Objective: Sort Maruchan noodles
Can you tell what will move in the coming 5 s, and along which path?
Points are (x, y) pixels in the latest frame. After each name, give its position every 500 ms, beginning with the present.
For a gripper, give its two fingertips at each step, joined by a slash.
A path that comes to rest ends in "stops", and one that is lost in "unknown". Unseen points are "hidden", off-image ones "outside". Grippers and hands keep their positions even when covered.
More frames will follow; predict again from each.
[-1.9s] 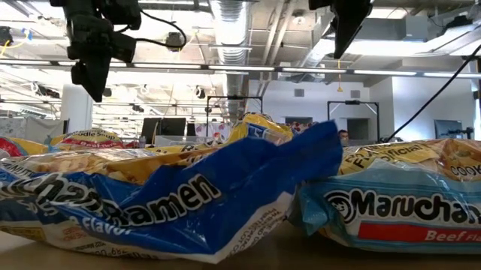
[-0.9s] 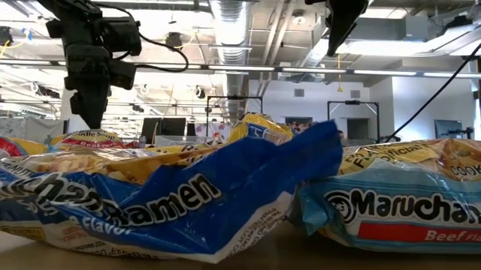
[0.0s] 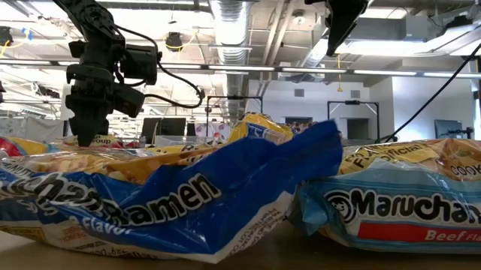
light blue and yellow beef ramen packet: (90, 150) (93, 148) (125, 129) (156, 111) (187, 92) (190, 115) (194, 130) (195, 132) (194, 135) (193, 142) (192, 149)
robot's left gripper: (88, 152)/(88, 147) (104, 142)/(104, 142) (142, 118)/(142, 118) (173, 93)/(173, 93) (187, 80)/(187, 80) (194, 108)/(194, 108) (193, 117)/(193, 117) (195, 117)/(195, 117) (193, 117)/(193, 117) (195, 126)/(195, 126) (194, 131)/(194, 132)

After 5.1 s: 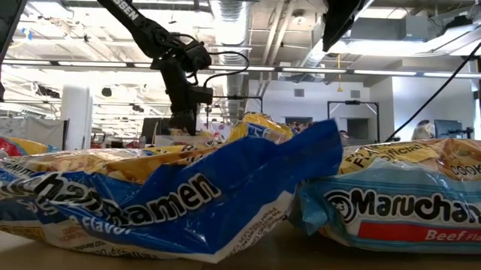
dark blue soy sauce ramen packet: (159, 192) (159, 192) (159, 192) (159, 192) (159, 192) (159, 192) (159, 192) (159, 192) (159, 192) (150, 196) (137, 199)
robot's left gripper: (194, 131)/(193, 133) (193, 126)/(193, 130) (188, 105)/(190, 107) (171, 79)/(174, 77) (161, 52)/(162, 46) (160, 43)/(160, 35) (157, 19)/(156, 7) (153, 6)/outside (156, 3)/outside (155, 6)/outside (155, 7)/outside
robot's right gripper: (325, 44)/(325, 52) (325, 44)/(325, 52) (334, 46)/(333, 54) (339, 39)/(336, 48) outside/(320, 17) outside outside/(274, 14) outside/(243, 49) (235, 69)/(243, 110) (218, 129)/(233, 158) (216, 131)/(237, 161)

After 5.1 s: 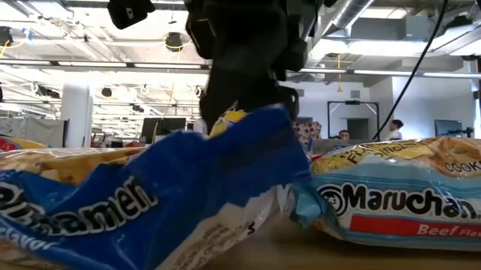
dark blue soy sauce ramen packet: (135, 199) (135, 199) (140, 196) (160, 184) (163, 173) (170, 154) (229, 127) (277, 122) (302, 124) (327, 127) (337, 133)
robot's left gripper: (155, 7)/outside (155, 7)/outside (155, 7)/outside (155, 7)/outside (155, 7)/outside (143, 13)/outside (128, 5)/outside (129, 4)/outside (134, 6)/outside (138, 8)/outside (140, 10)/outside
robot's right gripper: (209, 116)/(231, 148) (197, 105)/(224, 146) (181, 119)/(213, 158) (191, 164)/(224, 189) (187, 164)/(188, 166) (181, 118)/(181, 118) (231, 101)/(231, 101) (285, 71)/(285, 71) (328, 55)/(328, 55) (334, 97)/(334, 97) (332, 108)/(332, 108)

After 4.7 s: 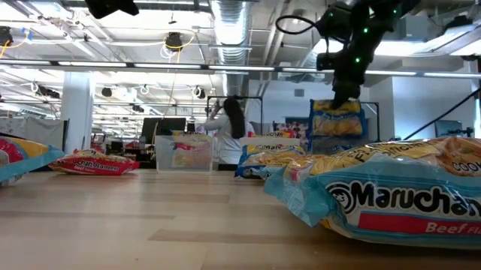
dark blue soy sauce ramen packet: (337, 128) (337, 137) (337, 145) (337, 150) (337, 153) stops
robot's left gripper: (139, 9)/outside (141, 10)/outside (147, 2)/outside (147, 2)/outside (146, 3)/outside (146, 3)/outside (146, 3)/outside (140, 10)/outside stops
robot's right gripper: (333, 107)/(333, 107) (334, 108)/(334, 108) (332, 125)/(332, 125) (333, 129)/(333, 128) (335, 132)/(335, 127) (330, 122)/(332, 115) (328, 111)/(330, 109) (324, 99)/(326, 103) (317, 79)/(314, 88) (312, 85)/(311, 95) (310, 134)/(308, 135)

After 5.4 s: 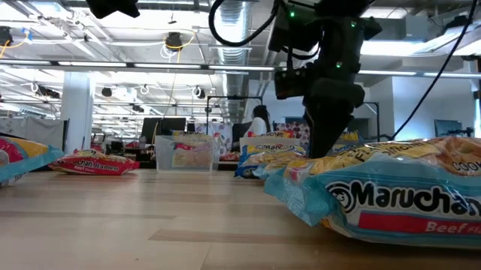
light blue and yellow beef ramen packet: (307, 172) (309, 169) (296, 142) (262, 94) (240, 76) (230, 73) (230, 68) (229, 65) (222, 59) (216, 51) (216, 52)
robot's left gripper: (140, 11)/outside (140, 11)/outside (143, 16)/(143, 5) (156, 39)/(160, 30) (175, 39)/(179, 26) (192, 50)/(199, 34) (200, 57)/(208, 41) (198, 59)/(206, 43) (198, 58)/(206, 43) (200, 47)/(206, 29) (203, 45)/(207, 34)
robot's right gripper: (317, 168)/(314, 165) (317, 169)/(317, 168) (301, 134)/(301, 134) (255, 77)/(254, 77) (246, 76)/(246, 76) (236, 66)/(236, 66) (234, 63)/(234, 63) (237, 61)/(237, 61) (232, 53)/(232, 53) (224, 46)/(224, 46) (224, 46)/(225, 46)

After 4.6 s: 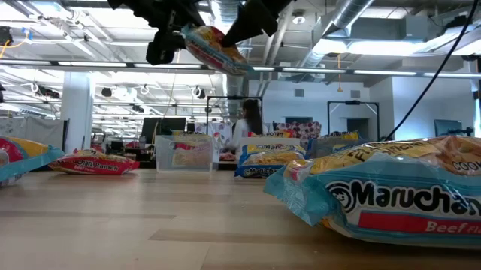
light blue and yellow beef ramen packet: (216, 50) (216, 52) (213, 65) (199, 87) (194, 115) (195, 136) (193, 142) (190, 147) stops
robot's left gripper: (201, 46)/(207, 27) (204, 45)/(206, 35) (201, 54)/(203, 46) (189, 78)/(192, 76) (183, 113)/(185, 112) (189, 130)/(192, 131) (185, 130)/(190, 132) (179, 126)/(185, 128) (180, 110)/(188, 106) (189, 101)/(193, 91) (196, 69)/(197, 53)
robot's right gripper: (224, 45)/(224, 45) (224, 47)/(225, 46) (233, 39)/(234, 35) (275, 14)/(276, 12) (287, 18)/(289, 16) (293, 30)/(295, 28) (298, 34)/(299, 32) (299, 35)/(300, 33) (324, 50)/(325, 49) (366, 71)/(365, 72) (408, 80)/(409, 84)

